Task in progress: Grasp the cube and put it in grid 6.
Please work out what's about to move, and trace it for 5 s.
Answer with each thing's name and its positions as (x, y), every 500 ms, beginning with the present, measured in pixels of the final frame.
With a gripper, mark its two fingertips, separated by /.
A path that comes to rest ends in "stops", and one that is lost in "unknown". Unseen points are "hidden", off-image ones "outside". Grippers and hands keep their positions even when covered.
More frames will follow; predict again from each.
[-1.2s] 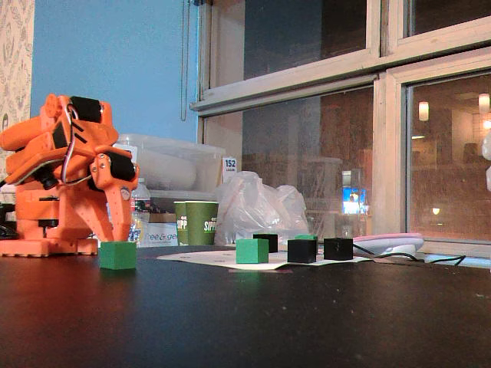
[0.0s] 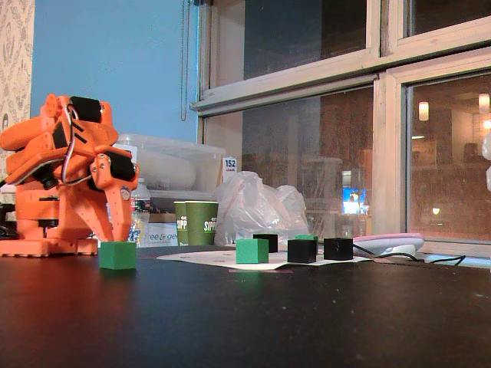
orange robot gripper: (111, 246)/(121, 248) (112, 246)/(122, 248) (113, 246)/(123, 248) (116, 202)/(124, 203) (121, 147)/(126, 147) (118, 137)/(124, 135) (110, 156)/(120, 153) (102, 195)/(123, 193) (101, 214)/(128, 211) (99, 234)/(128, 231) (99, 237)/(130, 233)

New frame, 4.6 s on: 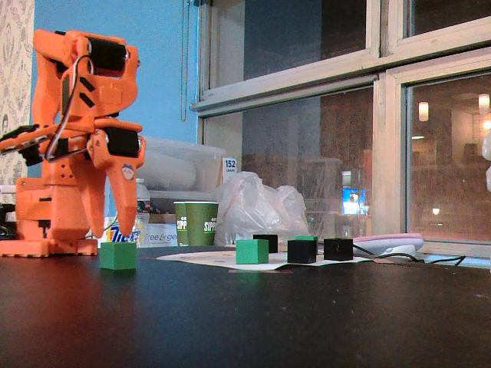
green cube: (117, 255) (117, 255) (117, 255) (110, 253) (124, 226) (195, 212) (225, 206) (224, 218) (219, 235) (213, 251) (214, 251)
orange robot gripper: (98, 238)/(127, 235) (100, 237)/(130, 232) (99, 243)/(130, 239) (97, 251)/(115, 252) (107, 229)/(128, 231) (180, 217)/(206, 215) (212, 213)/(239, 209) (205, 218)/(233, 214) (192, 225)/(222, 221) (180, 232)/(211, 228) (142, 232)/(163, 230)

